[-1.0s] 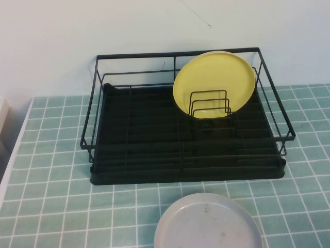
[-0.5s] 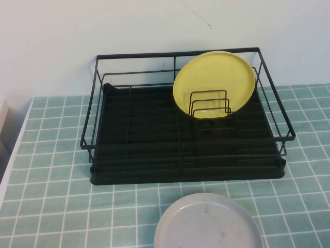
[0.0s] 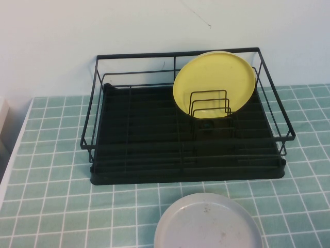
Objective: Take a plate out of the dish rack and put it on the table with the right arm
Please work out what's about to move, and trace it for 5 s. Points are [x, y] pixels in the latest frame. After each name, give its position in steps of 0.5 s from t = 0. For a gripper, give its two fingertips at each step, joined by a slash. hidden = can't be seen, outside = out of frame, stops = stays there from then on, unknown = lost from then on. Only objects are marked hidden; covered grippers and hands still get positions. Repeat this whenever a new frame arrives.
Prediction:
yellow plate: [214, 85] [214, 85] [214, 85] [214, 85] [214, 85] [214, 85] [213, 84] [233, 38] [236, 108] [222, 199] [216, 225]
robot's right gripper: outside outside outside outside [266, 57]/[268, 52] [233, 47]/[239, 27] [226, 67]/[231, 53] [244, 16]/[246, 11] [291, 61]/[294, 57] [264, 193]/[267, 192] [253, 217]/[256, 216]

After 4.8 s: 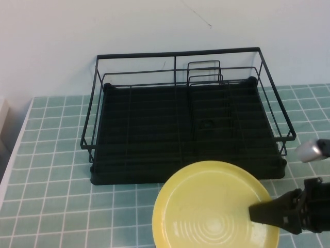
yellow plate: [216, 223] [216, 229] [215, 235] [212, 240] [209, 241] stops
robot's right gripper: [255, 209]/[258, 207] [250, 216]/[253, 215] [245, 216]/[253, 209] [271, 201]/[276, 193] [298, 147]/[298, 146] outside outside outside outside outside outside

